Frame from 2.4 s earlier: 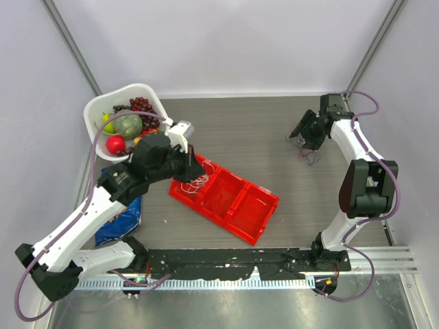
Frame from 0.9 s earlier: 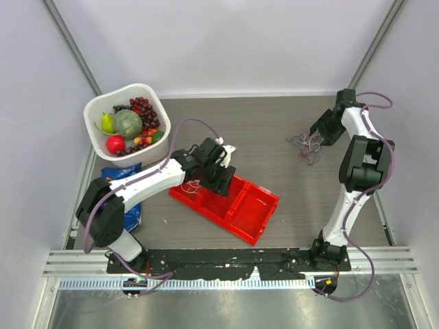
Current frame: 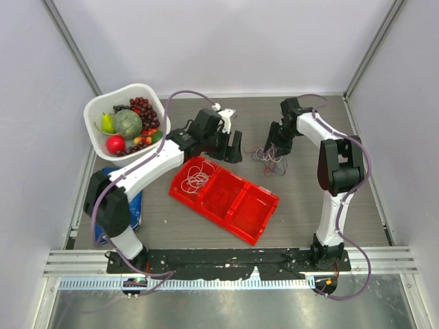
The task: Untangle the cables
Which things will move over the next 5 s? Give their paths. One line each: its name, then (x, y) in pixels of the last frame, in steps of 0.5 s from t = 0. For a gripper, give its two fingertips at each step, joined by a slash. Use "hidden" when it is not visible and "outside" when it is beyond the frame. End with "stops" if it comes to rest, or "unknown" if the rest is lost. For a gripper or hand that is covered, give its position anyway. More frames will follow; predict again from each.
thin red cable: (266, 160) (266, 160) (266, 160) (265, 157) (264, 155) (265, 151) (266, 148) (266, 147) (266, 139) (267, 126) (268, 113)
thin purple cable: (272, 163) (272, 163) (272, 163) (270, 163) (267, 164) (265, 163) (265, 162) (265, 159) (260, 154) (251, 148) (242, 143)
thin white cable: (268, 156) (268, 156) (268, 156) (260, 152) (253, 149) (255, 147) (261, 146) (260, 142) (256, 144) (254, 151) (252, 159)
thin black cable: (270, 162) (270, 162) (270, 162) (265, 164) (260, 165) (256, 165) (254, 164) (251, 162) (243, 158) (234, 154) (226, 151)
robot's left gripper: (225, 155)/(242, 160) (238, 144)/(253, 146) (240, 150)/(250, 148) (248, 149)/(249, 149) (257, 135)/(257, 135) (259, 128)/(259, 128) (260, 124)/(260, 124) (261, 121)/(261, 121) (265, 123)/(265, 123) (265, 116)/(265, 116) (277, 85)/(277, 85)
robot's right gripper: (265, 152)/(276, 156) (266, 155)/(277, 160) (267, 156)/(278, 161) (267, 154)/(277, 159) (261, 150)/(272, 156) (261, 144)/(274, 150) (261, 140)/(274, 144) (267, 134)/(279, 137) (262, 135)/(275, 139) (261, 132)/(273, 138) (261, 148)/(272, 153)

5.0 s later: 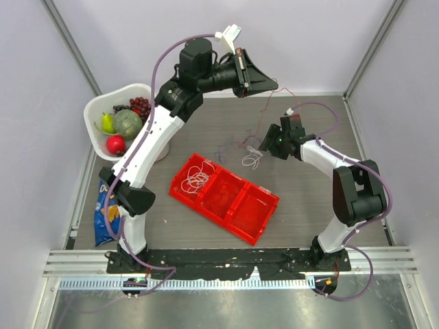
thin red cable: (268, 113) (269, 117) (266, 118) (264, 89) (258, 61) (239, 75) (253, 126) (234, 159) (219, 190) (218, 197) (218, 197)
thin purple cable: (241, 143) (250, 153) (253, 152) (258, 156) (262, 160) (266, 163) stops
thin white cable: (252, 158) (264, 178) (271, 181) stops
thin black cable: (225, 150) (239, 163) (236, 161) stops
robot's left gripper: (277, 85)/(277, 85) (272, 91)/(273, 91) (269, 86)/(269, 86) (273, 74)/(273, 74) (238, 30)/(238, 30) (232, 37)/(232, 37) (244, 109)/(244, 109) (234, 140)/(234, 140) (222, 163)/(222, 163) (223, 187)/(224, 188) (226, 188)/(232, 190)
robot's right gripper: (261, 148)/(272, 153) (275, 153)/(287, 159) (264, 143)/(273, 150) (267, 149)/(270, 151) (284, 151)/(285, 152) (281, 143)/(293, 151) (284, 154)/(297, 160) (283, 157)/(296, 163) (284, 159)/(297, 165) stops

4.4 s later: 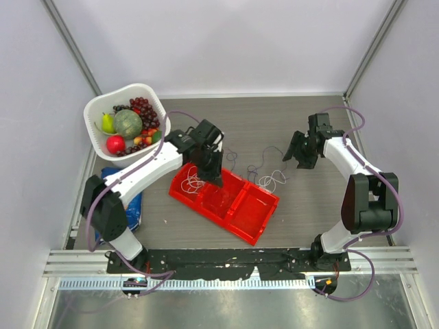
robot's left gripper: (222, 186)/(222, 186) (228, 192)/(228, 192) (210, 175)/(228, 181) (189, 177)/(203, 179) (192, 193)/(205, 195) (194, 202)/(199, 203) (211, 179)/(211, 179) (223, 189)/(223, 189) (213, 195)/(222, 199) (211, 182)/(227, 190) (215, 197)/(232, 202)
robot's right gripper: (284, 160)/(297, 166) (284, 162)/(297, 168) (283, 160)/(296, 166) (282, 160)/(294, 165) (279, 162)/(291, 167) (278, 164)/(291, 169) (273, 166)/(286, 170) (271, 166)/(283, 170) (258, 172)/(271, 175) stops

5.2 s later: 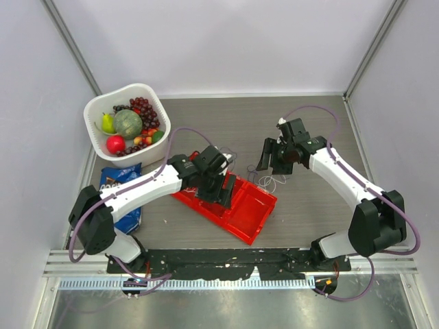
thin purple cable: (266, 163) (266, 163) (266, 163) (267, 162) (268, 160) (269, 158) (273, 132) (260, 112) (254, 134) (252, 152) (250, 164)
robot's left gripper: (213, 203)/(230, 207) (222, 212)/(225, 212) (221, 193)/(221, 193) (220, 192)/(224, 194) (215, 173)/(233, 179) (219, 160)/(239, 166) (215, 151)/(236, 156) (211, 136)/(232, 138) (179, 128)/(204, 126) (182, 128)/(207, 124) (183, 129)/(209, 124)
robot's right gripper: (258, 169)/(272, 172) (259, 170)/(273, 172) (259, 170)/(273, 172) (271, 161)/(284, 165) (254, 163)/(265, 166) (252, 161)/(252, 161) (267, 107)/(267, 107) (270, 80)/(270, 80) (262, 117)/(262, 117) (246, 145)/(246, 145) (249, 161)/(249, 161)

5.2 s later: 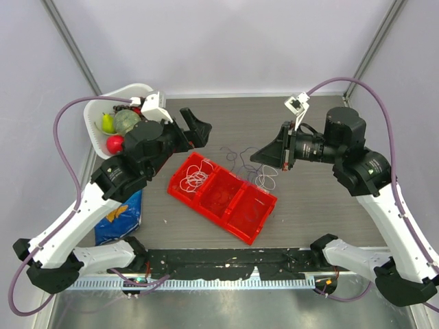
thin purple cable: (250, 169) (251, 184) (252, 204) (249, 209) (248, 212) stops
robot's left gripper: (184, 129)/(210, 124) (184, 129)/(210, 125) (189, 130)/(215, 127) (191, 131)/(216, 128) (190, 131)/(215, 128) (191, 131)/(216, 129) (193, 132)/(218, 130) (193, 134)/(219, 132) (193, 136)/(218, 133) (185, 138)/(210, 136) (185, 141)/(210, 138)
robot's right gripper: (251, 157)/(251, 157) (253, 161)/(253, 161) (258, 189)/(258, 189) (254, 198)/(254, 198) (257, 206)/(257, 206) (257, 211)/(257, 211) (258, 214)/(258, 214) (249, 207)/(255, 205) (246, 186)/(256, 183) (241, 198)/(247, 196) (244, 202)/(244, 202)

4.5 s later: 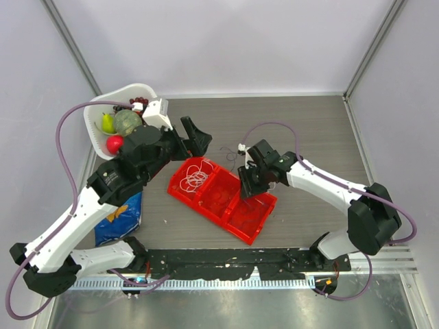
thin white cable: (266, 178) hidden hidden (266, 178) (266, 179) (268, 180) (272, 180) (281, 180) (285, 180) (283, 179) (265, 165)
robot's left gripper: (185, 139)/(210, 136) (185, 141)/(210, 138) (188, 142)/(213, 139) (189, 142)/(214, 139) (191, 160)/(215, 155) (192, 164)/(216, 158) (196, 162)/(220, 157) (195, 163)/(219, 157) (193, 164)/(216, 158) (193, 168)/(215, 161) (196, 169)/(218, 161)
robot's right gripper: (241, 198)/(247, 196) (244, 203)/(244, 203) (248, 214)/(248, 214) (246, 188)/(255, 186) (268, 170)/(277, 173) (270, 182)/(276, 184) (276, 183)/(284, 184) (283, 184)/(287, 184) (278, 172)/(292, 175) (277, 181)/(283, 182) (279, 170)/(279, 170)

